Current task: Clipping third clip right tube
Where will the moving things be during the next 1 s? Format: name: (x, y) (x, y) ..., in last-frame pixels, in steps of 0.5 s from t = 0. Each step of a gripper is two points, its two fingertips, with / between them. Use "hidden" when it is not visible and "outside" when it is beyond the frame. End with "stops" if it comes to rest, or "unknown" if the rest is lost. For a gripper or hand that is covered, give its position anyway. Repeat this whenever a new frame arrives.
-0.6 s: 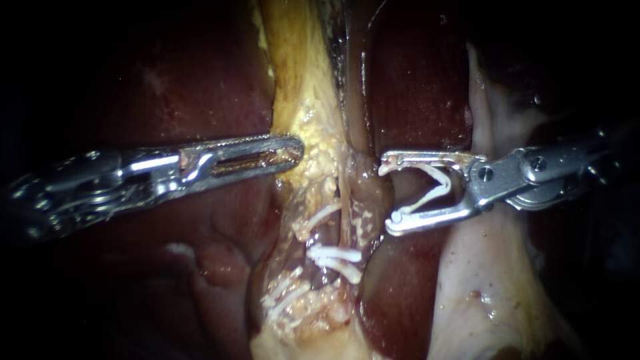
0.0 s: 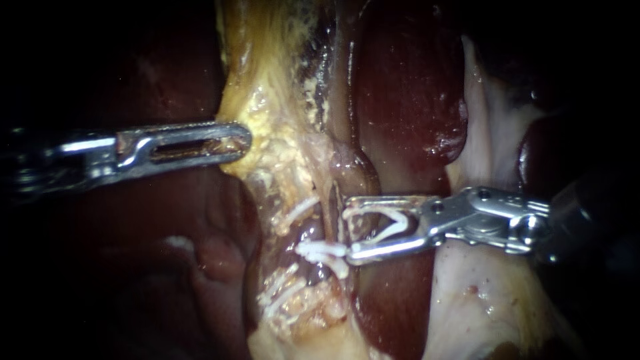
white surgical clip: (379, 226) (337, 238) (318, 244)
yellowish gallbladder: (272, 90) (258, 90) (256, 89)
left gripper: (251, 138)/(248, 146) (235, 143)/(232, 151) (233, 143)/(230, 151)
right gripper: (346, 204)/(349, 257) (307, 219)/(313, 265) (286, 228)/(294, 269)

